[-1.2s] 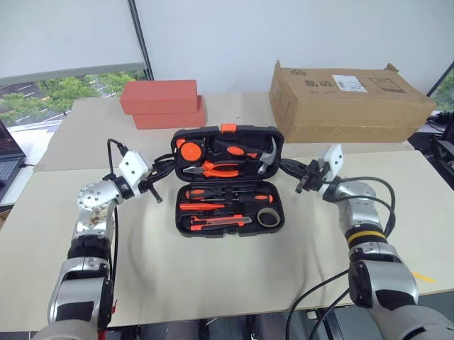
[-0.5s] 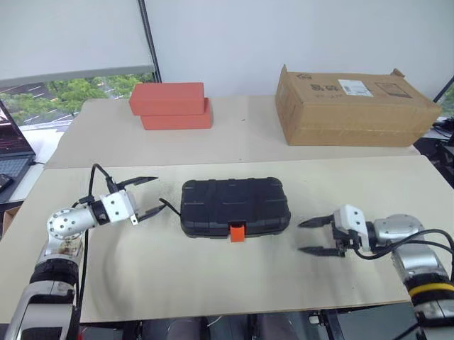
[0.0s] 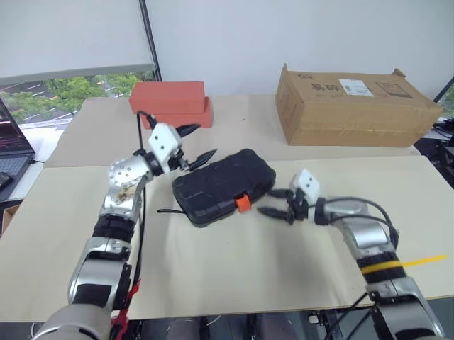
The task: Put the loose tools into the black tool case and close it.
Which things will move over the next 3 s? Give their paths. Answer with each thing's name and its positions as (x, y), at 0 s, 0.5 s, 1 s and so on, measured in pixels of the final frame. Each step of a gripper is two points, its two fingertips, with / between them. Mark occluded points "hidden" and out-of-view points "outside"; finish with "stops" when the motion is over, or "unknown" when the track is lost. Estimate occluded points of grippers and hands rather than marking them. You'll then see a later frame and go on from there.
left gripper: (201, 125)/(217, 149) (227, 150)/(231, 175) (238, 177)/(244, 195) (235, 173)/(243, 191) (223, 171)/(233, 188) (199, 171)/(214, 187) (176, 172)/(195, 186)
right gripper: (265, 192)/(257, 209) (270, 184)/(258, 197) (255, 202)/(247, 211) (245, 202)/(244, 204) (242, 202)/(241, 204) (245, 202)/(243, 204) (247, 203)/(246, 205)

